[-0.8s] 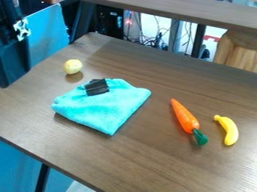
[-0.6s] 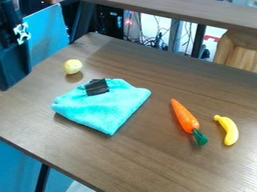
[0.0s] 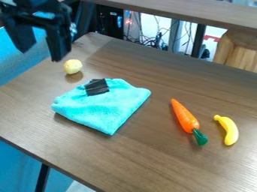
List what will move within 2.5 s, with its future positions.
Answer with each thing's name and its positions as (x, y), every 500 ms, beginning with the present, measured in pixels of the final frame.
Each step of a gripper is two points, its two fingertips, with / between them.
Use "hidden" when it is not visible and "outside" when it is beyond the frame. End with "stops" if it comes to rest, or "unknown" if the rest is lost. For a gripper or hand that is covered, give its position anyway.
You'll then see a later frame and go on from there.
folded turquoise cloth with black tape: (102, 105) (102, 105) (102, 105) (102, 105) (104, 115) (121, 137)
black robot gripper: (24, 52)/(57, 61) (46, 73)/(74, 81) (65, 92)/(89, 99) (77, 104)/(99, 113) (80, 113)/(101, 125) (95, 134)/(116, 150)

